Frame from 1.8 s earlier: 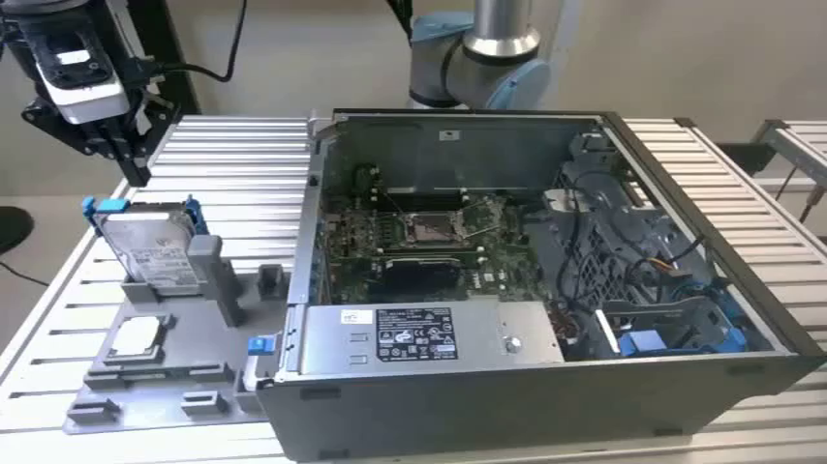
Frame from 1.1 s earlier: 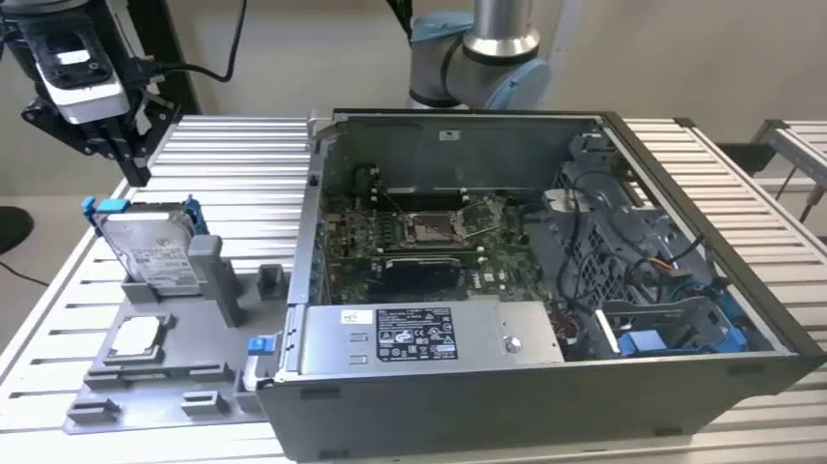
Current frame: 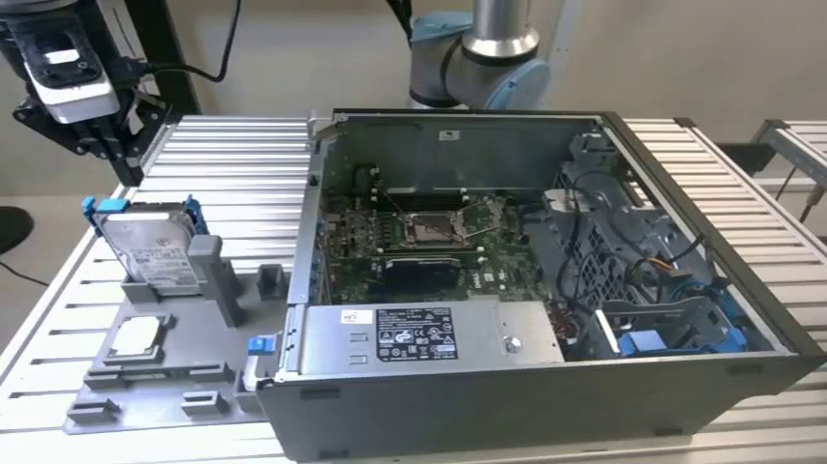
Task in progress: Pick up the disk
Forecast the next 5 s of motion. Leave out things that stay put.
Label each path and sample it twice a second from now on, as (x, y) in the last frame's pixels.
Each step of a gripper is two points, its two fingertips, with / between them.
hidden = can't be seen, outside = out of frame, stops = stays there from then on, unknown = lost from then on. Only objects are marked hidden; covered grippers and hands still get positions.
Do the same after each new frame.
gripper: (135, 181)/(135, 181) (118, 183)/(118, 183) (111, 188)/(111, 188) (105, 189)/(105, 189) stops

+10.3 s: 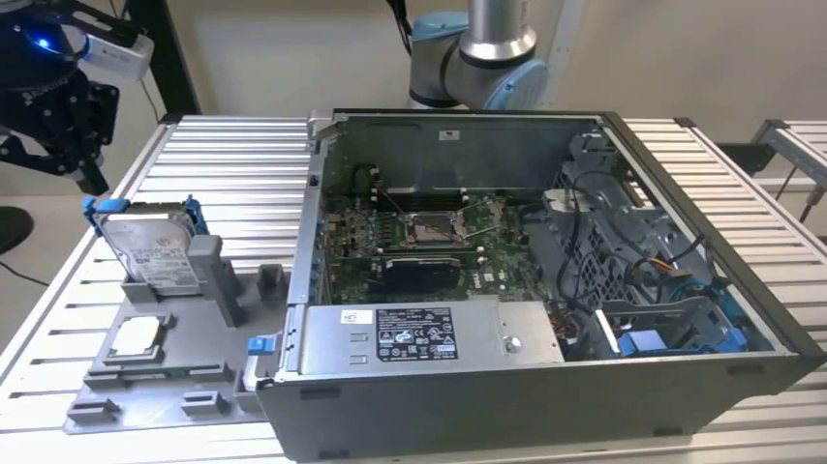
gripper: (98, 191)/(98, 191) (99, 192)/(99, 192) (99, 192)/(99, 192) (99, 192)/(99, 192) (99, 193)/(99, 193) (99, 193)/(99, 193) (100, 192)/(100, 192) (100, 192)/(100, 192) (109, 165)/(82, 207) (111, 156)/(76, 212) (111, 156)/(76, 212)

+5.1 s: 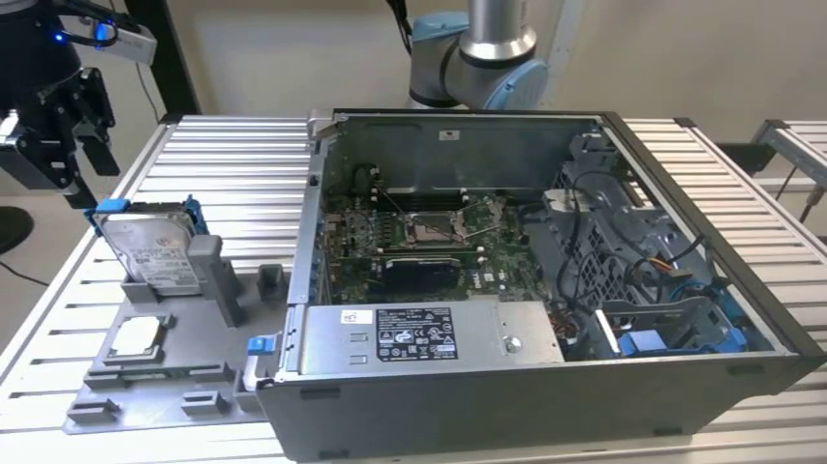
gripper: (111, 156)/(76, 212) (113, 158)/(79, 213) (115, 164)/(87, 219) (118, 171)/(92, 226) (122, 177)/(97, 232) (125, 184)/(101, 239) (128, 190)/(105, 245) (132, 196)/(109, 251) stops

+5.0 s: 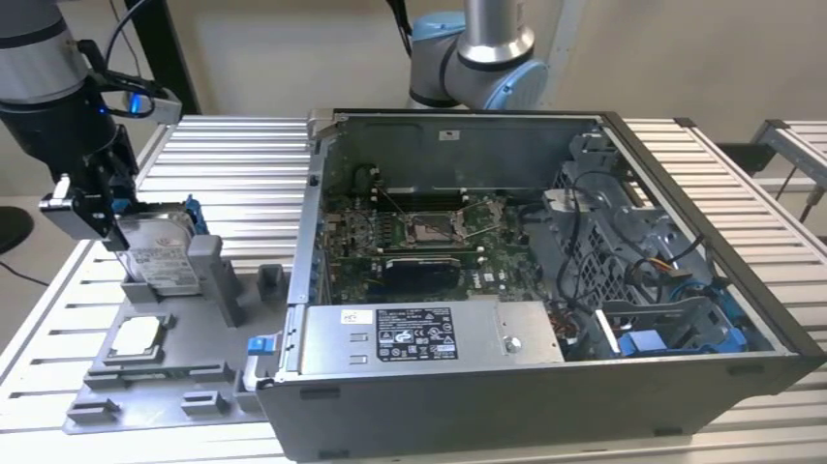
gripper: (135, 200)/(113, 255) (135, 200)/(113, 255) (130, 226)/(125, 239) (129, 234)/(129, 234) stops

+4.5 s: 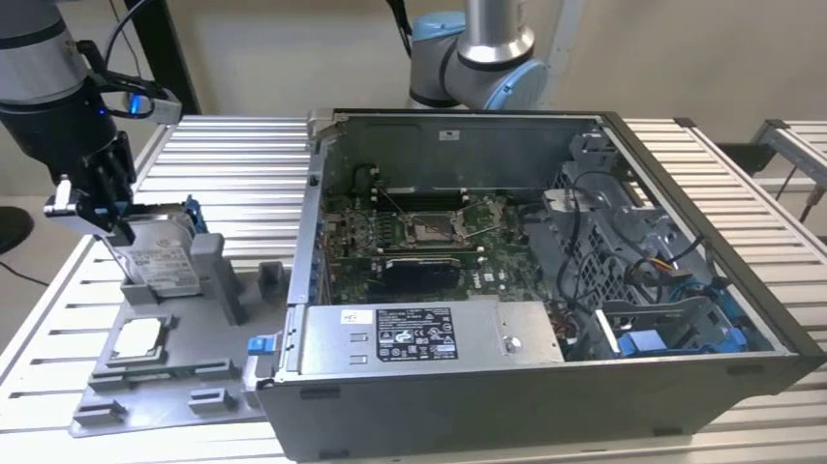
hard disk in blue caddy: (155, 246) (155, 246) (155, 246) (155, 246) (155, 246) (156, 245) (155, 243) (152, 240) (149, 233) (146, 227) (143, 220)
gripper: (129, 235)/(129, 235) (129, 235)/(129, 235) (129, 236)/(129, 236) (128, 236)/(128, 236) (130, 233)/(130, 233) (130, 233)/(130, 233) (129, 231)/(129, 231) (126, 226)/(126, 226) (122, 219)/(122, 219) (118, 212)/(118, 212) (114, 205)/(114, 205)

